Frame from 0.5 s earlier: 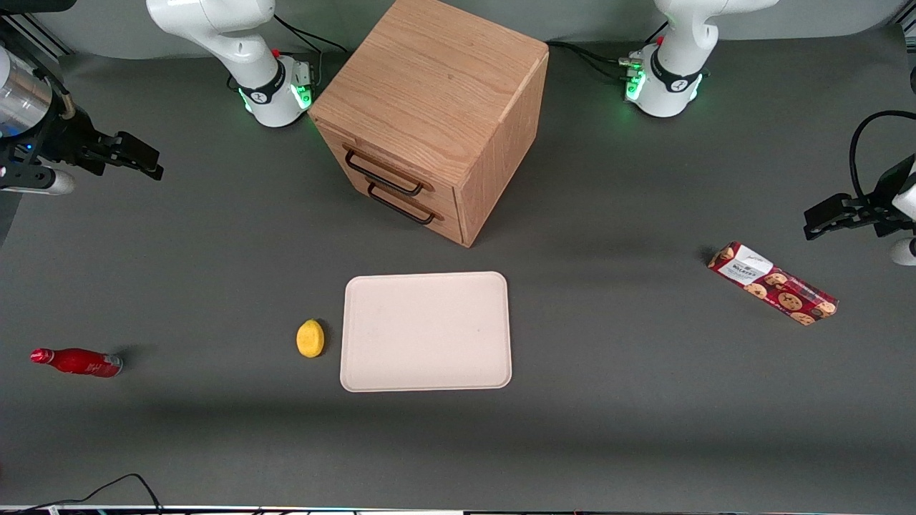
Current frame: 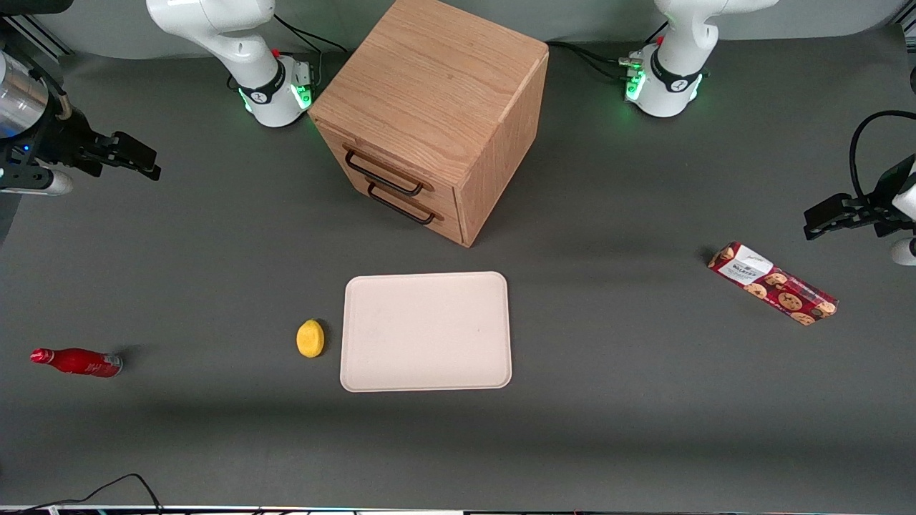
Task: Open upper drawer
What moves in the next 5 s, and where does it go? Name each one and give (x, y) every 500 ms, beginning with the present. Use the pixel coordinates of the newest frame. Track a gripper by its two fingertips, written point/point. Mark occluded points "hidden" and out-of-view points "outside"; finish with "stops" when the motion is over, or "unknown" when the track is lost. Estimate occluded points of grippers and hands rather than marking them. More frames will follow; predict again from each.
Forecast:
gripper: (104, 172)/(157, 175) (109, 177)/(162, 180) (164, 163)/(220, 158) (217, 146)/(272, 136) (260, 151)/(297, 112) (296, 168)/(317, 120) (333, 192)/(353, 147) (363, 207)/(383, 166) (367, 213)/(386, 173) (367, 218)/(387, 180) (360, 230)/(381, 192)

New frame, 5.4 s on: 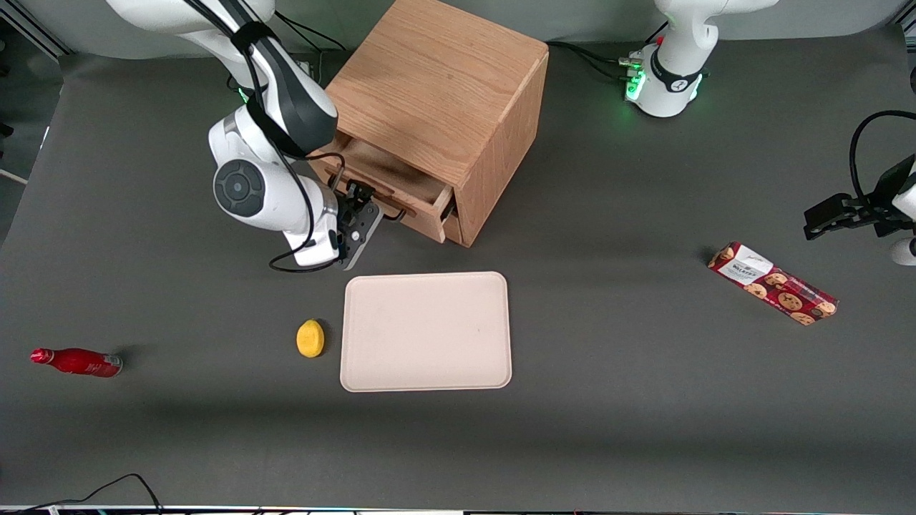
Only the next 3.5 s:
wooden upper drawer with black handle: (408, 146) (396, 163) (386, 179) (374, 197) (367, 209) stops
gripper: (351, 243)/(373, 206) (334, 263)/(358, 226) (316, 278)/(340, 241) (294, 301)/(318, 262) (276, 315)/(299, 274) (257, 321)/(281, 275) (193, 231)/(241, 197) (157, 152)/(209, 142)

